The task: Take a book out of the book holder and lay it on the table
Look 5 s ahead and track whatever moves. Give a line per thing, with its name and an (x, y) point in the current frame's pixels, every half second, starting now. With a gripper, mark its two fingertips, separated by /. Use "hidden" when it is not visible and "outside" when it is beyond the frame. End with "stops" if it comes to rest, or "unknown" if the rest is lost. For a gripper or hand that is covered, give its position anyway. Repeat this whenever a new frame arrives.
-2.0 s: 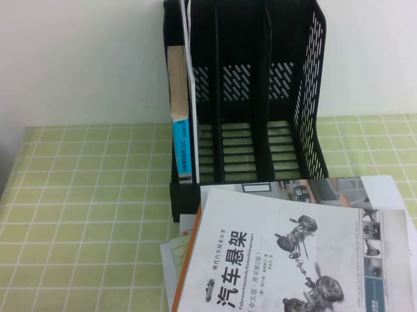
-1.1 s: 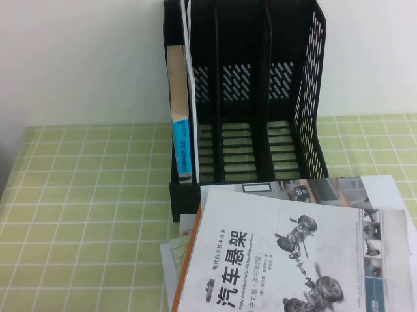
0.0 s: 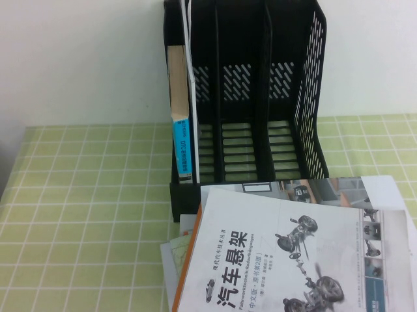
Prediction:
thin white magazine with portrait cover: (192, 91) (192, 91) (192, 91) (192, 91) (192, 91) (194, 91) (200, 91) (207, 91) (225, 78) (284, 103) (334, 135)
robot's left gripper: outside outside outside (32, 123)/(32, 123) (144, 78)/(144, 78) (160, 92)/(160, 92) (158, 92)/(158, 92) (158, 92)/(158, 93) (155, 73)/(155, 73) (93, 75)/(93, 75) (96, 174)/(96, 174)
robot's right gripper: outside outside outside (371, 106)/(371, 106) (233, 124)/(239, 122) (183, 92)/(209, 88) (201, 91)/(225, 87) (199, 85)/(201, 84) outside (250, 42)/(251, 39) (312, 69)/(313, 67)

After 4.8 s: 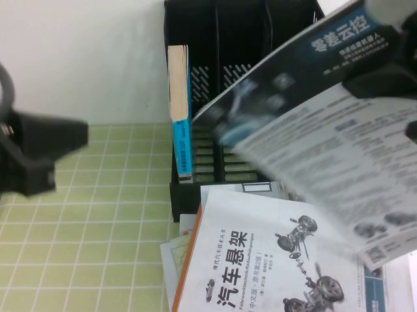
thin white magazine with portrait cover: (334, 135) hidden (304, 255) (304, 258) stops
robot's left gripper: (72, 119)/(72, 119) (107, 194)/(107, 194) (110, 196)/(110, 196) (109, 199)/(109, 199) (1, 225)/(1, 225) outside outside (2, 284)/(2, 284) outside outside outside
robot's right gripper: (302, 74)/(303, 72) (230, 126)/(231, 123) (211, 264)/(212, 261) outside/(184, 266) (269, 163)/(270, 161) (288, 232)/(288, 232) (378, 189)/(378, 189) (387, 190)/(387, 190) (387, 190)/(387, 190) (387, 190)/(387, 190) outside

